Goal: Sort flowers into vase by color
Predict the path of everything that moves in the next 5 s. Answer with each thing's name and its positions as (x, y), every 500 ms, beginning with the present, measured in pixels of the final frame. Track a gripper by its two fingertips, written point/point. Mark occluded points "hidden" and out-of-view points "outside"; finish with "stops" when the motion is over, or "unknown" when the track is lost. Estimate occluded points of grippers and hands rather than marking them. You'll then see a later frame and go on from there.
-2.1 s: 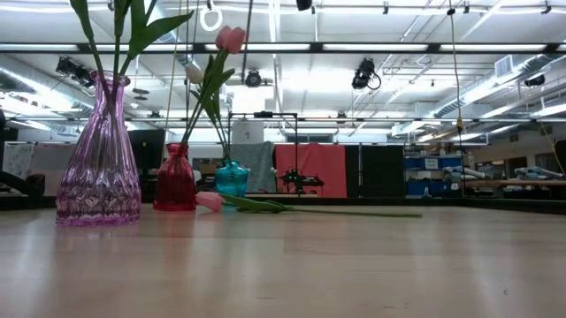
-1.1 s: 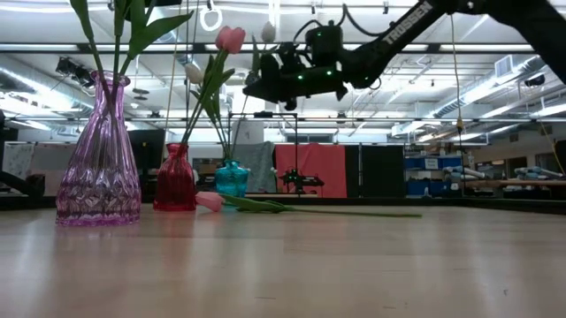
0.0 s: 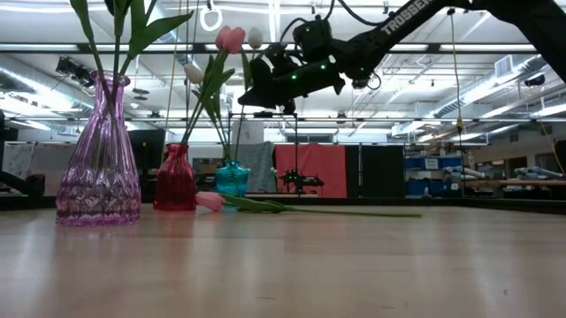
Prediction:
white tulip: (245, 98) (246, 106) (246, 114) (247, 119) stops
pink tulip: (294, 208) (294, 208) (294, 208) (294, 208) (294, 208) (303, 206) (315, 203) (327, 201) (320, 57) (267, 9) (224, 3)
robot's left gripper: outside outside outside (163, 0)/outside (149, 28)/(149, 17) (147, 35)/(147, 24) (147, 35)/(147, 24) (152, 20)/(151, 7) outside outside outside
robot's right gripper: (239, 101)/(240, 102) (235, 101)/(239, 104) (238, 110)/(243, 116) (263, 89)/(269, 96) (296, 148)/(299, 154) (299, 192)/(300, 191) (301, 214)/(302, 213) (339, 201)/(339, 201) (338, 67)/(338, 67) outside outside

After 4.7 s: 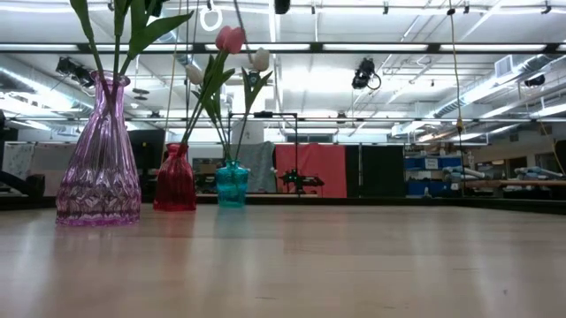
pink tulip: (237, 4) (216, 3) (216, 3) (210, 3) (195, 4) (180, 4) (178, 25) (175, 45) (175, 66) (182, 86) (196, 104)
robot's left gripper: outside outside outside outside outside (178, 39)/(178, 39) (175, 59)/(175, 58) (170, 70)/(170, 70) (174, 84)/(174, 84) (178, 111)/(178, 111) (175, 120)/(180, 117)
robot's right gripper: outside outside outside outside outside (301, 7)/(302, 18) (327, 24)/(327, 35) (327, 21)/(327, 33) (316, 37)/(316, 47) stops

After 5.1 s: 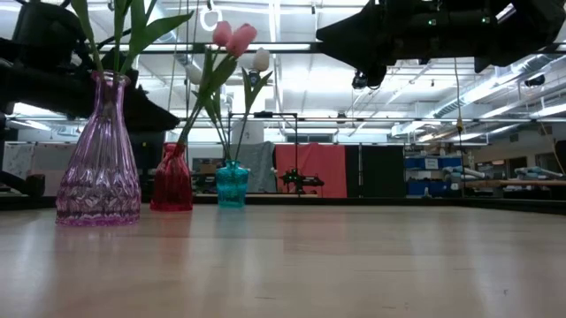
robot's left gripper: (175, 124)/(180, 120) (174, 125)/(174, 117) (163, 111)/(160, 101) (147, 101)/(143, 92) (146, 98)/(140, 89) (150, 90)/(146, 82) stops
robot's right gripper: (314, 38)/(316, 49) (348, 44)/(348, 55) (387, 55)/(386, 65) (405, 73)/(404, 82) (424, 80)/(423, 86) stops

